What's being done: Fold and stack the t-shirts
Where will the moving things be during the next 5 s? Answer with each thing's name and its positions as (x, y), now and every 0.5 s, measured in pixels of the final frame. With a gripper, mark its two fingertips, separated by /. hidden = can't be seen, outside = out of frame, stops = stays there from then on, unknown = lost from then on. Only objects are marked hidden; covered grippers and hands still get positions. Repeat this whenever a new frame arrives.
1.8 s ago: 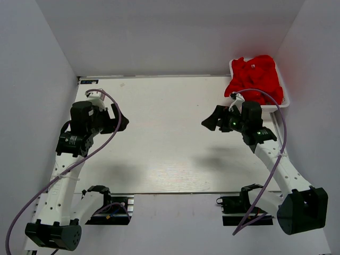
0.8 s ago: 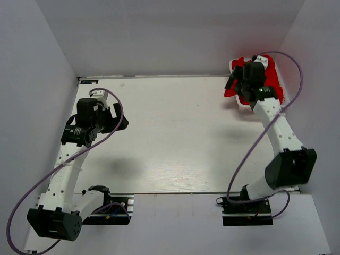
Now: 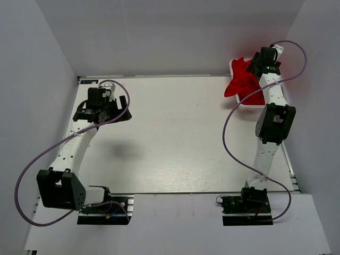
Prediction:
red t-shirt: (252, 80) (252, 80) (252, 79) (242, 84) (198, 121) (177, 142) (176, 146) stops
robot's left gripper: (114, 119)/(131, 116) (115, 117)/(132, 115) (116, 117)/(132, 114) (115, 116)/(132, 113) (110, 113)/(127, 110) (109, 120)/(126, 117) (121, 144)/(136, 140) (136, 157)/(151, 155) (139, 161)/(155, 161) (152, 159)/(152, 159) (151, 156)/(151, 156)
robot's right gripper: (252, 70)/(265, 76) (255, 77)/(255, 77) (276, 49)/(276, 49) outside (203, 26)/(203, 26) (184, 106)/(191, 106) (199, 115)/(214, 116) (205, 121)/(220, 123) (203, 120)/(219, 122) (203, 120)/(218, 122) (202, 119)/(217, 120)

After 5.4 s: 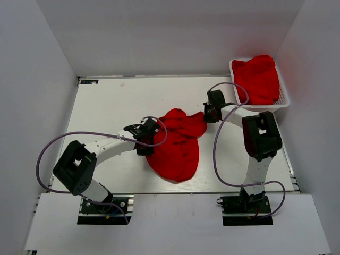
red t-shirt: (176, 145) (175, 122) (175, 94) (185, 93) (183, 125) (173, 130) (171, 125) (170, 122) stops
robot's left gripper: (149, 155)/(149, 155) (139, 105)/(139, 105) (109, 68)/(109, 68) (95, 52)/(95, 52) (106, 63)/(106, 63) (128, 89)/(128, 89) (129, 90)/(129, 90) (122, 83)/(137, 84) (113, 118)/(131, 115) (115, 165)/(132, 159) (119, 167)/(132, 160)
robot's right gripper: (205, 121)/(205, 121) (227, 89)/(227, 89) (265, 58)/(265, 58) (306, 50)/(306, 50) (290, 67)/(290, 67) (226, 91)/(226, 91) (208, 81)/(208, 81) (199, 79)/(213, 80) (213, 100)/(229, 103) (220, 142)/(236, 147) (220, 145)/(236, 151)

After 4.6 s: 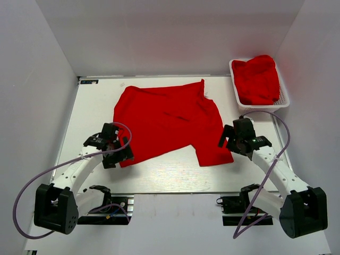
red t-shirt: (170, 122) (170, 122) (170, 122) (170, 122) (170, 122) (170, 122) (170, 120) (177, 106) (181, 101) (182, 114) (177, 131)
robot's left gripper: (116, 166)/(133, 159) (119, 167)/(131, 161) (125, 162)/(125, 162) (125, 159)/(125, 159) (125, 159)/(125, 159) (124, 159)/(124, 159) (124, 151)/(124, 151) (96, 83)/(96, 83) (62, 53)/(62, 53) (14, 65)/(14, 65) (56, 57)/(56, 57)
robot's right gripper: (220, 144)/(236, 150) (220, 145)/(236, 151) (221, 146)/(237, 153) (220, 152)/(236, 158) (225, 150)/(231, 152) (223, 151)/(230, 154) (224, 149)/(224, 149) (260, 82)/(260, 82) (334, 36)/(334, 36) outside outside

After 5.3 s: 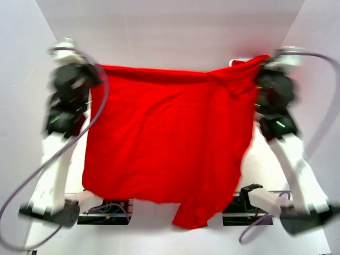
red t-shirt: (170, 138) (173, 136) (171, 132) (171, 134) (171, 139) (171, 141) (171, 141) (171, 141) (171, 141) (171, 133) (172, 127)
robot's left gripper: (95, 66)/(95, 66) (116, 98)/(116, 98) (115, 90)/(115, 90) (113, 95)/(113, 95) (110, 103)/(110, 103) (110, 112)/(110, 112) (107, 121)/(115, 119) (101, 112)/(117, 108) (115, 112)/(130, 108) (117, 112)/(132, 108) (119, 103)/(133, 98)
robot's right gripper: (264, 60)/(264, 60) (221, 82)/(221, 82) (214, 80)/(214, 80) (217, 85)/(217, 85) (219, 112)/(219, 112) (219, 124)/(219, 124) (212, 134)/(223, 136) (208, 117)/(223, 119) (196, 113)/(210, 116) (195, 106)/(208, 110) (198, 96)/(211, 99)

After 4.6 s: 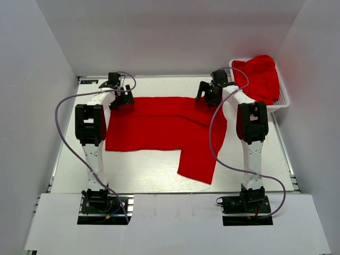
red t-shirt: (171, 131) (172, 126) (173, 124) (173, 124) (173, 124) (173, 124) (173, 124) (173, 125) (172, 124) (171, 121) (170, 117)
robot's left gripper: (118, 109)/(132, 104) (116, 100)/(131, 95) (97, 124)/(113, 115) (101, 151)/(116, 141) (103, 149)/(116, 139) (108, 145)/(111, 142) (112, 142)/(112, 142) (111, 147)/(111, 147) (110, 142)/(110, 142) (111, 134)/(111, 134) (111, 123)/(111, 123)
robot's right gripper: (196, 101)/(209, 105) (200, 96)/(214, 98) (207, 120)/(223, 120) (202, 157)/(218, 156) (199, 167)/(216, 164) (199, 167)/(215, 165) (201, 170)/(218, 168) (208, 170)/(208, 170) (209, 169)/(209, 169) (212, 142)/(212, 142) (216, 114)/(216, 114)

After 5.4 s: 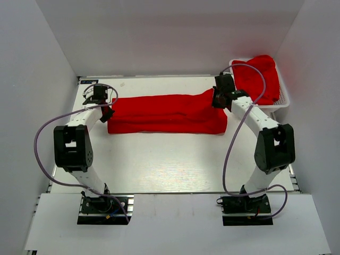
red t-shirt: (169, 113) (169, 113) (169, 112) (169, 112) (167, 113) (165, 119) (171, 131) (170, 136) (170, 136) (170, 135) (170, 131)
robot's left gripper: (108, 118)/(108, 118) (110, 117)/(110, 117) (102, 115)/(116, 106) (111, 106)/(125, 99) (118, 123)/(131, 116) (152, 147)/(167, 143) (180, 178)/(196, 176) (167, 173)/(185, 173) (140, 174)/(159, 169) (133, 176)/(151, 170) (135, 167)/(153, 163)
robot's right gripper: (216, 105)/(216, 105) (214, 101)/(214, 101) (202, 92)/(217, 91) (200, 113)/(214, 113) (195, 115)/(208, 117) (178, 96)/(189, 98) (167, 95)/(177, 96) (175, 87)/(187, 88) (172, 102)/(187, 99) (167, 113)/(181, 110) (168, 102)/(182, 102)

